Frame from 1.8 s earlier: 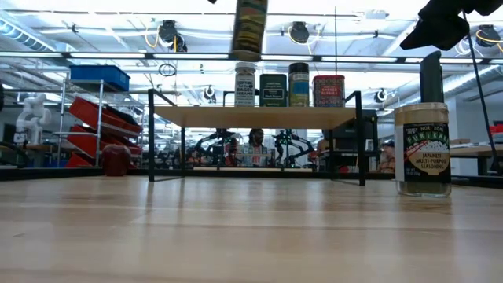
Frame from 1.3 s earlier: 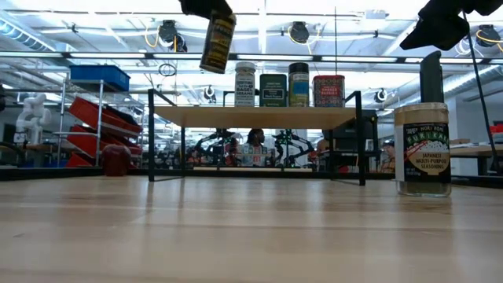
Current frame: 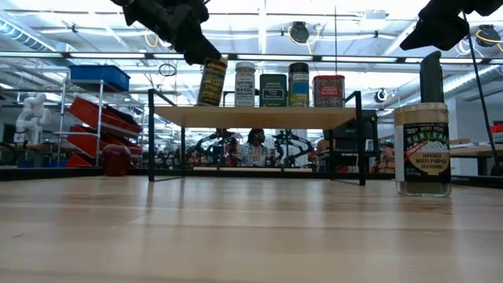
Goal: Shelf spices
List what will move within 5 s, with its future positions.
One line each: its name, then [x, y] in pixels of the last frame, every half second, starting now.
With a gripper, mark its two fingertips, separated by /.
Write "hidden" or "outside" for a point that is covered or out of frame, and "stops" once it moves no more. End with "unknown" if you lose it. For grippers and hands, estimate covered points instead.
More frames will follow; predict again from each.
robot's left gripper: [222, 63]/[220, 56] [225, 69]/[223, 62] [227, 69]/[226, 62] [227, 70]/[225, 61] [225, 68]/[224, 57] [213, 51]/[215, 40] [199, 83]/[204, 75] [202, 94]/[208, 89] [204, 93]/[209, 90] [201, 94]/[207, 92] [195, 90]/[202, 89]

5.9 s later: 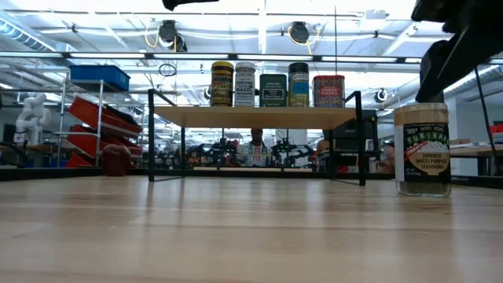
furikake seasoning jar: [423, 149] [423, 149] [423, 149] [424, 150] [421, 140] [398, 88] [373, 43] [359, 22] stops
robot's left gripper: outside outside outside outside [260, 18]/[264, 0] outside outside [329, 10]/outside [349, 33]/outside [352, 34]/outside [355, 28]/outside
robot's right gripper: [440, 83]/[419, 101] [427, 109]/[410, 118] [423, 125]/[403, 133] [418, 131]/[405, 137] [419, 130]/[407, 137] [395, 68]/[381, 88] outside/[354, 28] outside/[349, 22] stops

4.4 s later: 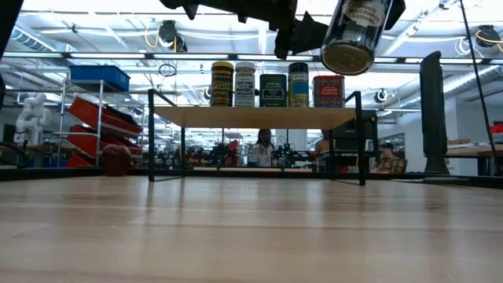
furikake seasoning jar: [358, 23] [358, 24] [358, 21] [351, 9] [347, 2] hidden [226, 0] [207, 10] [193, 35] [191, 56] [193, 71]
robot's left gripper: [351, 36]/outside [355, 28]/outside [355, 27]/outside [355, 25]/outside outside outside outside [211, 6]/outside [195, 34]/[198, 23] [191, 60]/[194, 51] [197, 73]/[200, 65]
robot's right gripper: outside/[348, 21] outside/[348, 22] outside/[344, 19] outside/[346, 7] outside outside outside/[390, 26] outside/[388, 22] outside/[388, 27] outside/[387, 26] outside/[385, 22]

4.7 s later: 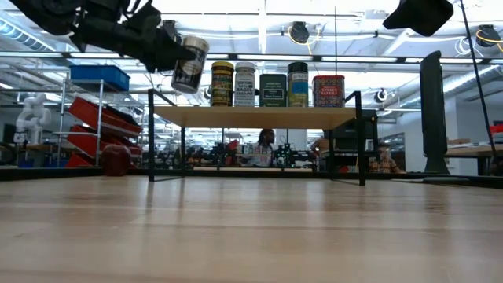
furikake seasoning jar: [190, 64] [194, 76] [193, 80] [192, 82] stops
robot's left gripper: [192, 63]/[194, 55] [198, 76]/[200, 68] [195, 80]/[197, 73] [194, 84]/[195, 78] [193, 87]/[194, 80] [192, 86]/[194, 79] [187, 66]/[189, 57] [173, 37]/[172, 21] [157, 0]/outside [141, 2]/outside [147, 35]/[147, 34]
robot's right gripper: outside/[387, 25] outside/[385, 22] outside/[385, 21] outside/[385, 22] outside/[385, 22] outside/[385, 21] outside/[385, 22] outside/[378, 23] outside/[373, 21] [381, 20]/[381, 21] [378, 42]/[378, 42]

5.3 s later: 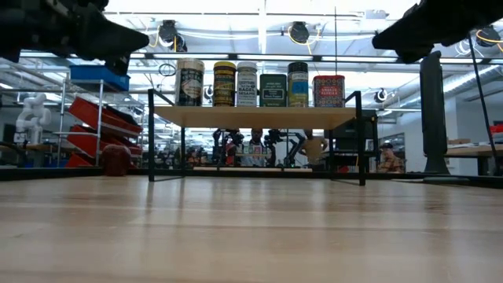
robot's left gripper: [148, 40]/[148, 39] [147, 44]/[147, 44] [140, 63]/[139, 63] [131, 68]/[131, 68] [130, 83]/[130, 83] [130, 84]/[130, 83] [132, 73]/[132, 73] [132, 71]/[132, 71] [132, 71]/[132, 71] [133, 61]/[133, 61] [134, 58]/[134, 58]
robot's right gripper: [373, 44]/[373, 44] [386, 72]/[386, 72] [384, 83]/[384, 83] [383, 96]/[383, 96] [391, 101]/[391, 101] [402, 99]/[402, 99] [412, 88]/[412, 88] [419, 57]/[419, 57] [420, 49]/[420, 49] [408, 56]/[408, 56] [399, 66]/[399, 66]

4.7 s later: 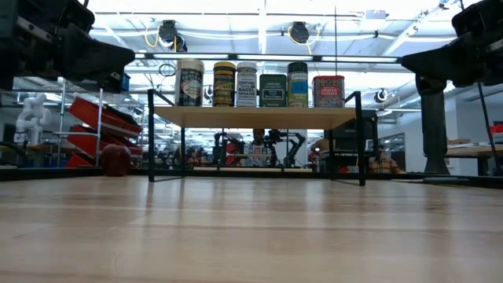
robot's left gripper: [134, 57]/[134, 57] [134, 58]/[134, 58] [139, 63]/[139, 63] [133, 66]/[133, 66] [124, 69]/[124, 69] [120, 65]/[120, 65] stops
robot's right gripper: [402, 62]/[402, 62] [397, 69]/[397, 69] [398, 69]/[398, 69] [396, 76]/[396, 76] stops

